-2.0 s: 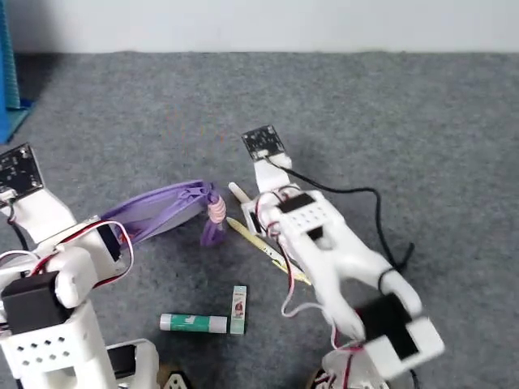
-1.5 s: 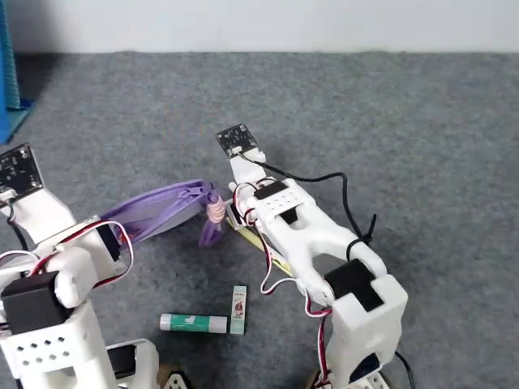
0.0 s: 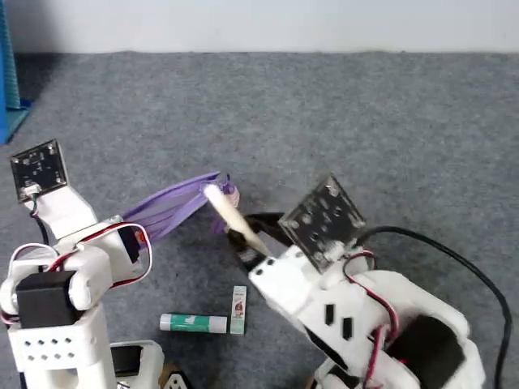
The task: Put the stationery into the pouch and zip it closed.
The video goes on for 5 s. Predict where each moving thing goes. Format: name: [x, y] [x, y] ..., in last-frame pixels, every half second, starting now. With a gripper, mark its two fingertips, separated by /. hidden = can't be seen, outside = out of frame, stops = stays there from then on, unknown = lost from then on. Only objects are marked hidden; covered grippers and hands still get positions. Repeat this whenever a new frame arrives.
purple mesh zipper pouch: [166, 209] [166, 209] [166, 209] [166, 209] [166, 209] [164, 209] [157, 210] [153, 208] [149, 206] stops
cream pen with white cap: [238, 223] [185, 176] [163, 177] [155, 183] hidden hidden hidden hidden hidden hidden hidden
yellow patterned pen: hidden hidden hidden hidden hidden [258, 269] [260, 269] [269, 266] [279, 263] [277, 254] [231, 219]
left gripper: [124, 228]/[128, 233] [124, 228]/[128, 233] [124, 228]/[128, 233] [124, 228]/[128, 234] [124, 229]/[129, 235] [122, 229]/[126, 234] [111, 226]/[115, 232] [108, 226]/[112, 232] [106, 226]/[110, 232] stops
right gripper: [228, 230]/[244, 217] [169, 174]/[186, 158] [144, 171]/[161, 155] [138, 179]/[153, 164] [190, 182]/[212, 165] [246, 195]/[275, 176] [263, 242]/[287, 228] [266, 243]/[285, 232] [269, 244]/[283, 236] [263, 241]/[273, 234] [217, 218]/[230, 205]

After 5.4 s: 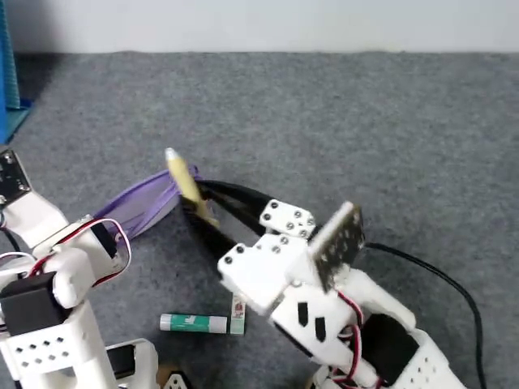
purple mesh zipper pouch: [146, 204] [146, 205] [147, 206] [148, 207] [135, 211] stops
yellow patterned pen: [194, 191] [176, 203] [158, 215] [139, 226] hidden hidden hidden hidden hidden hidden hidden
left gripper: [104, 226]/[108, 232] [104, 226]/[108, 232] [104, 227]/[108, 232] [105, 227]/[109, 233] [91, 229]/[95, 234] stops
right gripper: [181, 199]/[196, 182] [176, 196]/[203, 171] [172, 193]/[209, 160] [167, 190]/[216, 149] [234, 256]/[277, 240] [238, 287]/[272, 274] [231, 300]/[262, 291] [228, 305]/[259, 299] [230, 305]/[255, 301] [234, 303]/[250, 302] [228, 294]/[245, 288]

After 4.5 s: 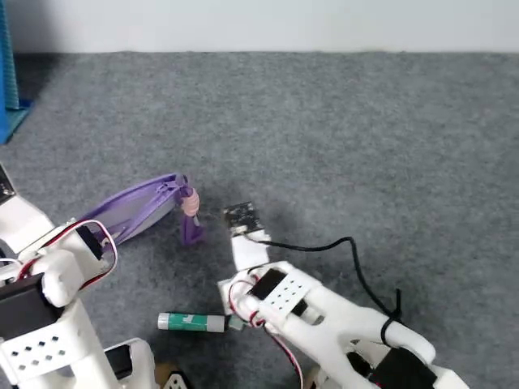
purple mesh zipper pouch: [135, 211] [135, 211] [143, 207] [151, 206] [158, 205] [162, 206] [147, 211] [126, 211] stops
yellow patterned pen: hidden hidden [128, 232] [132, 231] [139, 230] [144, 229] hidden hidden hidden hidden hidden
pale green rectangular eraser: [242, 307] [243, 310] [226, 259] [207, 227] [185, 208] [167, 192] hidden hidden hidden hidden hidden
left gripper: [91, 229]/[95, 234] [91, 229]/[95, 234] [102, 227]/[106, 233] [109, 227]/[113, 232] [114, 226]/[118, 232] [115, 225]/[119, 231] [100, 224]/[104, 230] [84, 225]/[88, 231] stops
right gripper: [234, 303]/[250, 302] [228, 294]/[245, 288] [209, 252]/[225, 237] [188, 224]/[203, 205] [166, 205]/[180, 186] [156, 191]/[174, 170] [191, 212]/[225, 185] [213, 284]/[238, 262] [196, 330]/[214, 308] [196, 329]/[210, 310] [196, 329]/[205, 313]

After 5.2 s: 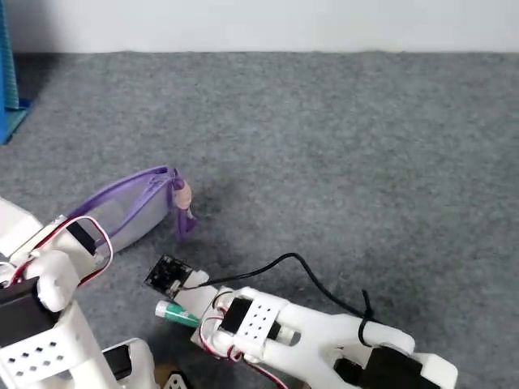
purple mesh zipper pouch: [126, 211] [126, 211] [126, 211] [126, 211] [127, 211] [151, 212] [185, 218] [192, 220] stops
yellow patterned pen: hidden hidden hidden hidden hidden [143, 232] [165, 236] [171, 237] stops
green and white glue stick: [188, 318] [247, 290] [290, 273] [287, 273] [284, 273] [284, 241] [276, 224] [247, 213] [213, 201] [190, 203] [189, 210]
left gripper: [84, 225]/[88, 231] [84, 225]/[88, 231] [84, 225]/[88, 231] [84, 226]/[88, 231] [85, 226]/[89, 232] [107, 225]/[111, 231] [134, 227]/[137, 232] [139, 227]/[143, 233] stops
right gripper: [196, 329]/[204, 314] [247, 301]/[259, 289] [284, 280]/[298, 270] [277, 272]/[292, 262] [271, 264]/[285, 255] [265, 238]/[285, 227] [253, 220]/[276, 205] [222, 209]/[246, 190] [188, 198]/[211, 177] [165, 201]/[187, 178] [167, 209]/[188, 189]

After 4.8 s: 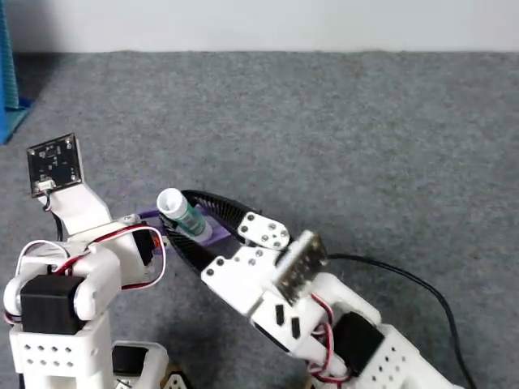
purple mesh zipper pouch: [193, 224] [194, 221] [195, 220] [195, 220] [195, 219] [194, 219] [204, 222] [231, 223] [258, 225] [262, 219] [271, 209]
green and white glue stick: [185, 215] [196, 212] [206, 222] [206, 222] [206, 221] [205, 221] [204, 223] hidden hidden hidden hidden
left gripper: [139, 227]/[143, 233] [141, 227]/[144, 233] [139, 227]/[143, 233] [139, 227]/[143, 233] [139, 227]/[143, 233] [139, 227]/[143, 233] [156, 219]/[167, 230] [198, 199]/[227, 224] [240, 180]/[287, 218] [249, 157]/[303, 195] [271, 136]/[325, 167]
right gripper: [161, 215]/[182, 191] [187, 216]/[215, 190] [230, 241]/[275, 199] [244, 235]/[287, 206] [247, 215]/[264, 201] [253, 219]/[268, 208] [258, 239]/[274, 229] [259, 262]/[275, 252] [259, 284]/[275, 276] [257, 287]/[272, 278] [253, 279]/[264, 270]

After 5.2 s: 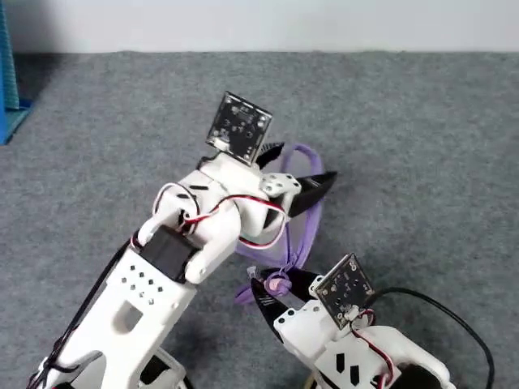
purple mesh zipper pouch: [277, 207] [302, 217] [304, 206] [306, 206] [307, 207] [308, 204] [307, 200] [305, 196] [291, 207] [285, 213] [283, 216]
cream pen with white cap: hidden [281, 224] [285, 215] [283, 214] [283, 215] [284, 213] hidden hidden hidden hidden hidden
yellow patterned pen: hidden [274, 212] [277, 206] [277, 207] [277, 207] [277, 206] [276, 204] [274, 202] hidden hidden hidden
left gripper: [285, 143]/[337, 173] [247, 114]/[307, 132] [207, 168]/[250, 195] [222, 203]/[257, 241] [241, 221]/[278, 261] [254, 218]/[291, 257] [267, 216]/[295, 245] [281, 215]/[296, 233] [260, 231]/[272, 239] [252, 240]/[264, 248] [248, 243]/[259, 252]
right gripper: [253, 278]/[264, 270] [258, 274]/[270, 266] [282, 256]/[296, 249] [292, 247]/[309, 244] [292, 245]/[311, 244] [293, 245]/[311, 244] [293, 245]/[312, 244] [294, 246]/[312, 245] [308, 223]/[325, 217] [342, 194]/[355, 186] [365, 170]/[377, 168]

